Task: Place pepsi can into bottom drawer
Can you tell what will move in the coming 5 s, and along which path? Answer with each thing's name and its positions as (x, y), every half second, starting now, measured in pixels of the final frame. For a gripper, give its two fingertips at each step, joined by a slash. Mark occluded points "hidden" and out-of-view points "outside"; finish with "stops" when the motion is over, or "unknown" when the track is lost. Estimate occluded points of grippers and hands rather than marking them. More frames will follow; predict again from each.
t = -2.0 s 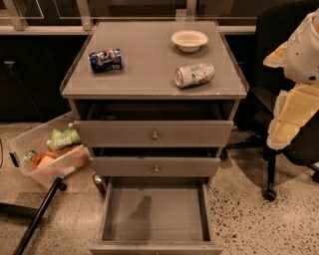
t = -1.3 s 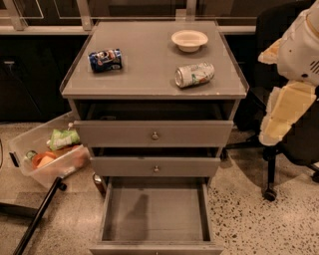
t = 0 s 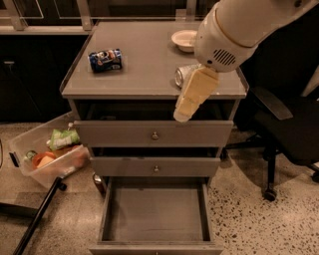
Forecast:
robot gripper with yellow fingers: (180, 119)/(190, 42) (161, 103)/(176, 39) (136, 82)/(159, 24) (118, 72)/(142, 22) (120, 72)/(145, 22) (116, 72)/(143, 25) (110, 72)/(134, 32) (104, 73)/(126, 36) (100, 74)/(122, 40) (98, 73)/(119, 42) (96, 72)/(116, 44)

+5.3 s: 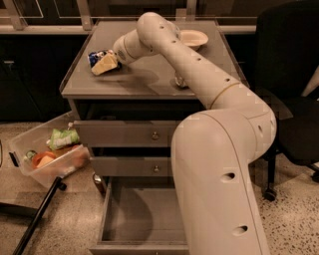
blue pepsi can: (105, 60) (102, 59) (100, 58) (108, 54) (117, 55) (135, 74) (145, 99) (153, 129) (160, 158) (162, 170) (166, 190)
robot gripper with yellow fingers: (94, 72)/(114, 46) (98, 68)/(114, 48) (102, 65)/(115, 49) (111, 62)/(125, 45) (122, 64)/(137, 44) (140, 83)/(152, 62) (150, 108)/(161, 87) (158, 136)/(167, 118) (165, 165)/(172, 148) (166, 177)/(174, 160) (169, 197)/(178, 181)

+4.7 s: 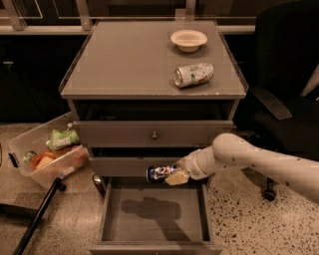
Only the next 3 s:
blue pepsi can: (162, 174) (165, 194) (163, 205) (163, 204) (163, 200) (159, 196) (157, 195)
robot gripper with yellow fingers: (166, 181)/(175, 164) (168, 201)/(178, 186) (165, 213)/(176, 201) (164, 212)/(176, 200) (163, 208)/(174, 197) (159, 204)/(169, 193) (157, 202)/(166, 191)

